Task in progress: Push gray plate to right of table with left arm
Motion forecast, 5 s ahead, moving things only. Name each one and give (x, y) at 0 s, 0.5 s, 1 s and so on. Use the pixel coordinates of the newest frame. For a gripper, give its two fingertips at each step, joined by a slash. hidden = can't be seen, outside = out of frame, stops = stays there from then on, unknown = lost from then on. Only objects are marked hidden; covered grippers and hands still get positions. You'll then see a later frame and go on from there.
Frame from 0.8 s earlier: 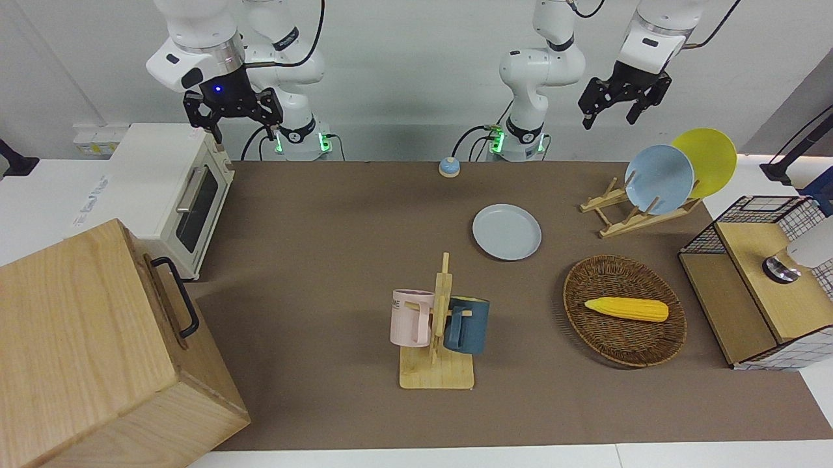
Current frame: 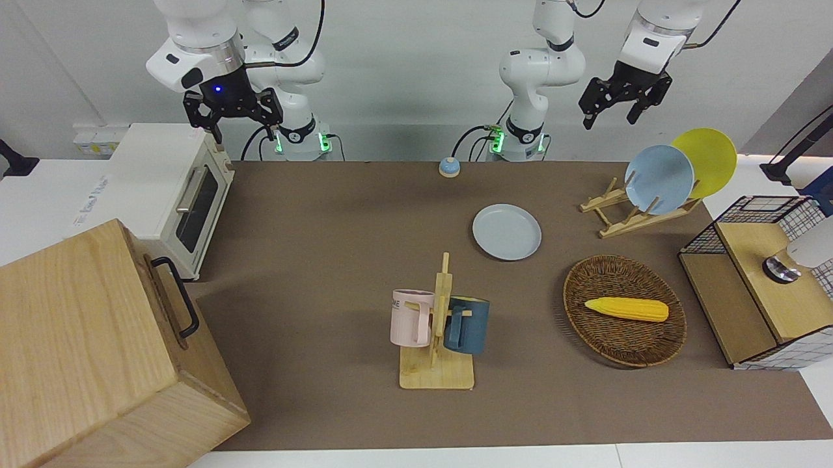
right gripper: (587, 129)/(630, 124) (587, 129)/(630, 124) (587, 129)/(630, 124) (586, 132)/(628, 127) (581, 141)/(623, 136) (577, 150)/(617, 145) (560, 168)/(598, 163) (538, 190)/(571, 186) (515, 212)/(544, 209) (518, 216)/(536, 214) (521, 221)/(529, 219)

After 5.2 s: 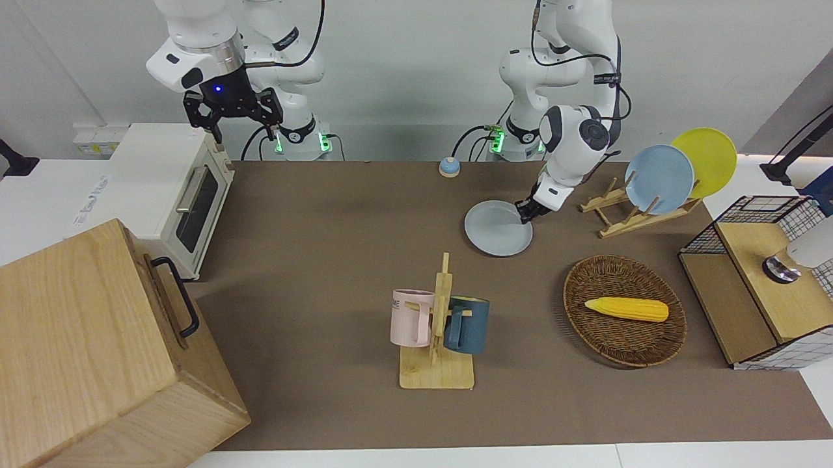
gray plate: (498, 227) (470, 232) (439, 237) (405, 237) (387, 237) (372, 237) stops
right gripper: (522, 222)/(526, 221) (495, 225)/(499, 224) (464, 228)/(468, 227) (431, 226)/(435, 225) (414, 225)/(417, 223) (397, 225)/(402, 223) (388, 227)/(403, 223) (401, 230)/(433, 222) (462, 229)/(495, 221) (513, 219)/(548, 211) (545, 189)/(582, 182)

